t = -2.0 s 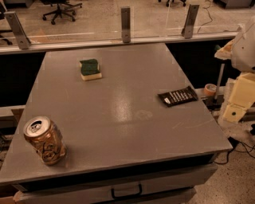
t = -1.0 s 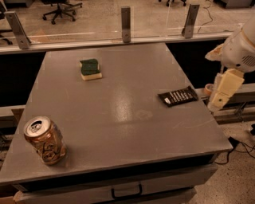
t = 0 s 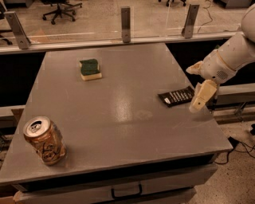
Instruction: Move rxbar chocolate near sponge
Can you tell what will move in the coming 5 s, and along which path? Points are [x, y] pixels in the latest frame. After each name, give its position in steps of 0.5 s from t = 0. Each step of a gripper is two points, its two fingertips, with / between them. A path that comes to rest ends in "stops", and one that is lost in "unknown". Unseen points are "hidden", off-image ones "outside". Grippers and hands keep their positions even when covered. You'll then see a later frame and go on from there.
black rxbar chocolate bar: [178, 97] [178, 97] [178, 96] [180, 97] [180, 92] [173, 94] [154, 97] [152, 98] stops
robot gripper: [192, 111]/[187, 71] [184, 109]/[181, 77] [178, 103]/[177, 80] [180, 94]/[178, 86] [180, 86]/[178, 82] [173, 86]/[171, 83] [154, 88]/[151, 85] [140, 81]/[137, 78] [137, 81]/[135, 77] [141, 86]/[139, 79] [145, 95]/[143, 79]

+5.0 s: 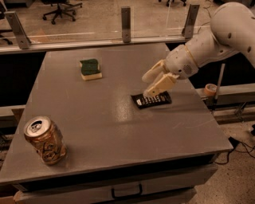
black rxbar chocolate bar: [151, 99] [151, 99] [151, 99] [151, 99] [152, 98] [155, 93] [164, 78] [157, 76] [139, 75] [128, 73] [124, 72]
robot gripper: [145, 95]/[143, 79] [154, 106]/[147, 72] [160, 114]/[151, 75] [155, 112]/[150, 85] [152, 103]/[149, 90] [155, 98]/[153, 85] [164, 82]/[163, 69] [156, 81]/[155, 67] [139, 79]/[138, 66] [128, 77]/[127, 64] [123, 75]/[123, 64]

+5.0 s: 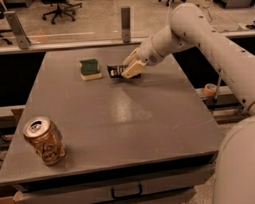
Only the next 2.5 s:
black rxbar chocolate bar: [124, 72] [121, 73] [119, 75] stops
robot gripper: [123, 75]/[123, 64] [119, 75]/[120, 63] [116, 76]/[118, 62] [121, 82]/[126, 49] [140, 78]/[144, 38] [178, 64]/[181, 11]

